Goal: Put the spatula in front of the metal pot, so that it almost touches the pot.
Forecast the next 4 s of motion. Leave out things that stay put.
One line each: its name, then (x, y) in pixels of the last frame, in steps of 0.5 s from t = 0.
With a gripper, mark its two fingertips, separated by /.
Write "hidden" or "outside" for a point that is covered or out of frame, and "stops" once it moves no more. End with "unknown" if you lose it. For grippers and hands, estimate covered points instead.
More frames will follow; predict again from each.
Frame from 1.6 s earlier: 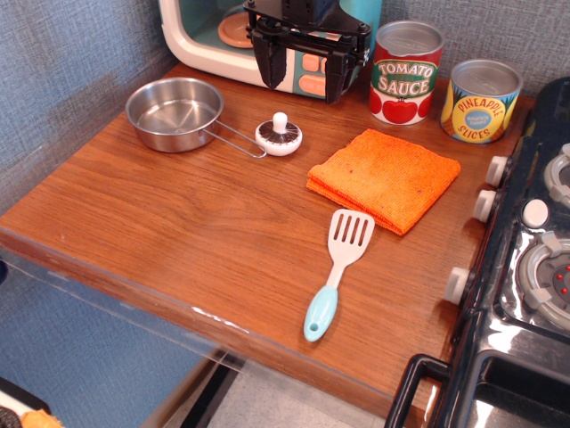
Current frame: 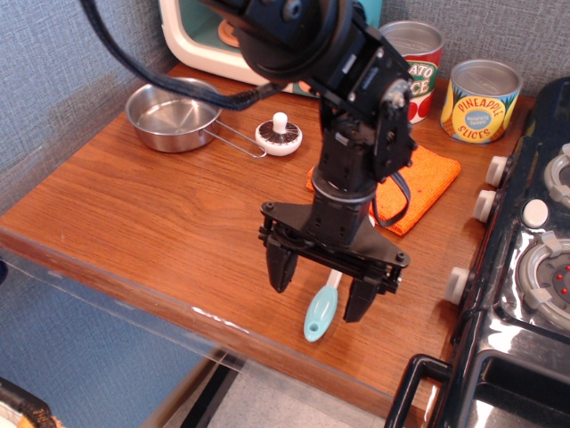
white spatula with light blue handle: (338, 270) (338, 270) (338, 271) (339, 256) (325, 185) (246, 169) (172, 189) (171, 193) (169, 193)
black robot gripper: (279, 292)/(352, 321) (281, 309)/(345, 336) (298, 317)/(333, 329) (299, 302)/(334, 314) (282, 233)/(317, 242) (204, 215)/(236, 223) (134, 233)/(163, 240) (138, 221)/(170, 229) (163, 165)/(213, 182)

